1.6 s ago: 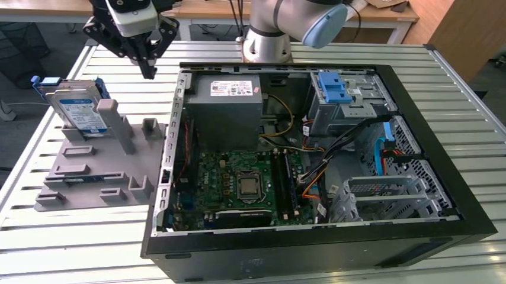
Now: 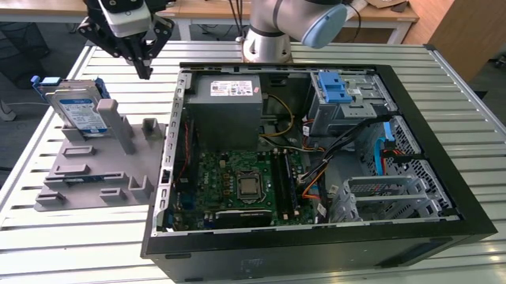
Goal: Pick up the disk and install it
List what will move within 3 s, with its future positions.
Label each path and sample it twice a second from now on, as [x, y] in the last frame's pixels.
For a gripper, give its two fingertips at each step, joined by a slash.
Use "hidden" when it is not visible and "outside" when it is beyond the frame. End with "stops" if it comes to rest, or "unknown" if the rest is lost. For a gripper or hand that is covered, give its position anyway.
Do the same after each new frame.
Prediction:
gripper: [146, 76]/[146, 76] [141, 74]/[141, 74] [128, 73]/[127, 73] [115, 72]/[114, 72] [102, 72]/[102, 72] [88, 72]/[88, 72] [74, 73]/[74, 73]

